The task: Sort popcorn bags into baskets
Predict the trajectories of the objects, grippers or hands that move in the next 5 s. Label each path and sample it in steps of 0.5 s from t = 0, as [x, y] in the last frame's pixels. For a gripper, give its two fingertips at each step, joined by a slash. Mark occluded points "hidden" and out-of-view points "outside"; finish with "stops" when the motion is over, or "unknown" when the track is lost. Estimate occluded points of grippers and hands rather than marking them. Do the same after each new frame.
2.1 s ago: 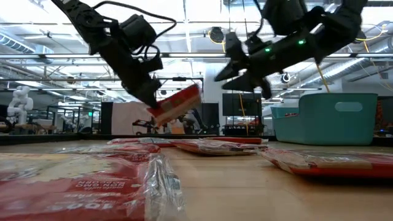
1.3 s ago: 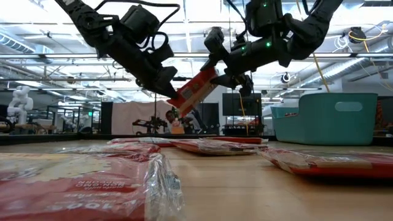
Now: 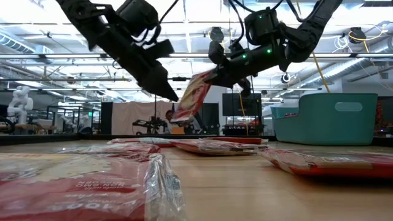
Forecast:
red popcorn bag: [193, 97] [193, 99] [187, 90] [181, 87] [188, 71] [194, 71] [213, 79] [247, 63] [278, 80] [298, 94] [295, 103]
robot's left gripper: [174, 96]/[177, 98] [169, 97]/[173, 92] [177, 83]/[177, 80] [176, 78]/[176, 77] [181, 57]/[181, 56] [187, 63]/[187, 61] [185, 76]/[187, 67] [183, 83]/[185, 74] [183, 85]/[184, 77] stops
robot's right gripper: [205, 81]/[206, 82] [202, 78]/[203, 79] [198, 68]/[198, 69] [199, 72]/[202, 78] [196, 64]/[202, 72] [198, 68]/[200, 70] [217, 74]/[217, 75] [251, 60]/[252, 61] [280, 77]/[280, 78] [299, 91]/[300, 92] [300, 104]/[302, 105]

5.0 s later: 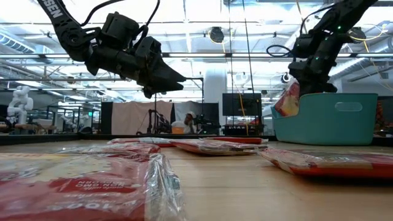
red popcorn bag: [145, 142] [145, 142] [145, 142] [145, 142] [145, 142] [145, 142] [157, 136] [170, 130] [168, 125] [168, 123] [169, 121]
robot's left gripper: [182, 87]/[184, 80] [182, 87]/[184, 80] [179, 94]/[181, 88] [157, 116]/[159, 111] [138, 124]/[135, 128] [127, 130]/[125, 137] [121, 143]/[120, 145] [145, 114]/[145, 115] [143, 100]/[143, 100] [142, 102]/[142, 102] [146, 97]/[146, 97]
robot's right gripper: [300, 104]/[302, 105] [296, 108]/[302, 108] [273, 78]/[279, 81] [248, 54]/[248, 61] [242, 83]/[241, 89] [233, 74]/[232, 81] [213, 66]/[213, 73] [180, 73]/[186, 75] [169, 87]/[175, 83] [171, 106]/[175, 103] [170, 117]/[171, 116]

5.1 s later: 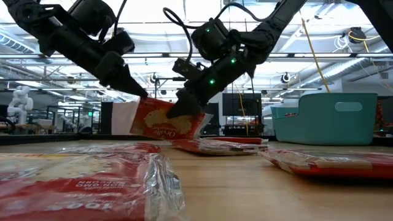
red popcorn bag: [170, 120] [176, 87] [192, 28] [198, 1] [192, 18] [175, 57] [160, 90] [156, 92] [152, 95] [172, 89] [216, 72]
robot's left gripper: [148, 94]/[148, 94] [142, 58]/[143, 56] [143, 43]/[142, 39] [157, 22]/[152, 13] [186, 14]/[183, 5] [181, 48]/[181, 47] [139, 97]/[139, 97] [133, 101]/[132, 102] [133, 101]/[132, 101] [138, 95]/[138, 96] [145, 81]/[150, 79]
robot's right gripper: [170, 116]/[170, 116] [179, 85]/[179, 85] [198, 18]/[199, 19] outside outside [197, 18]/[198, 20] [196, 40]/[204, 44] [157, 41]/[164, 43] [160, 71]/[164, 71] [177, 83]/[177, 83] [226, 49]/[226, 49]

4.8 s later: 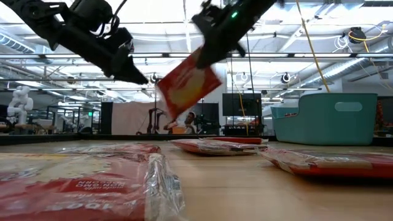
red popcorn bag: [189, 85] [257, 53] [279, 72] [296, 89] [296, 98] hidden hidden hidden hidden hidden hidden
robot's left gripper: [144, 82]/[148, 81] [147, 79]/[151, 76] [147, 79]/[151, 77] [148, 79]/[151, 76] [148, 79]/[151, 76] [148, 79]/[151, 76] [148, 79]/[151, 76] [152, 81]/[155, 80] [180, 105]/[184, 107] [196, 129]/[201, 135] [193, 128]/[199, 133]
robot's right gripper: [202, 63]/[202, 63] [270, 39]/[270, 39] [292, 58]/[292, 58] [307, 79]/[307, 79] [307, 90]/[307, 90] [306, 89]/[311, 91] [291, 70]/[300, 74] [255, 58]/[261, 61] [250, 71]/[255, 71] [253, 78]/[257, 77] [253, 78]/[257, 78]

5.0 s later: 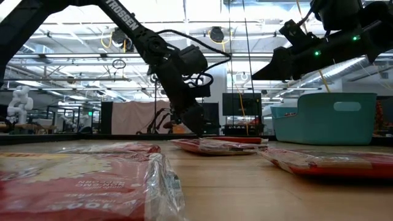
red popcorn bag: [233, 141] [233, 141] [233, 141] [222, 143] [214, 144] [212, 144] [213, 144] [213, 144] [214, 126] [214, 119] [209, 115]
robot's left gripper: [193, 128]/[199, 133] [204, 119]/[207, 122] [167, 115]/[170, 117] [161, 108]/[163, 109] [162, 119]/[161, 121] [171, 123]/[165, 136] [179, 132]/[172, 143] [171, 144]/[168, 147] [180, 110]/[180, 110] [183, 96]/[183, 96] [188, 89]/[188, 89]
robot's right gripper: [253, 78]/[257, 78] [248, 90]/[252, 89] [234, 121]/[237, 120] [228, 144]/[230, 144] [209, 118]/[212, 120] [207, 114]/[209, 115] [211, 118]/[213, 118] [205, 110]/[207, 111] [206, 105]/[209, 105] [208, 106]/[215, 103] [212, 114]/[217, 110]

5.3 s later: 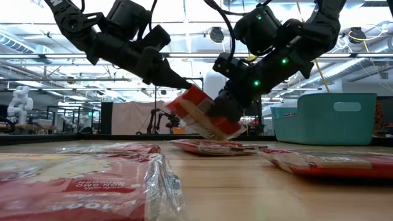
red popcorn bag: [206, 113] [203, 105] [187, 80] [178, 60] [184, 72] [183, 82] [179, 83] [178, 83] [182, 83] [185, 85] [185, 89]
robot's left gripper: [190, 86]/[190, 86] [169, 75]/[168, 73] [167, 66]/[163, 60] [184, 85]/[179, 67] [195, 92]/[184, 78] [184, 83]/[183, 82] [163, 71]/[162, 70] [172, 65]/[171, 64] [172, 72]/[171, 72] stops
robot's right gripper: [211, 115]/[211, 114] [210, 99]/[210, 99] [206, 79]/[205, 78] [203, 62]/[202, 61] [205, 72]/[204, 71] [205, 81]/[201, 75] [207, 82]/[214, 83] [196, 70]/[204, 83] [207, 61]/[214, 72] [198, 64]/[205, 77] [199, 64]/[206, 77]

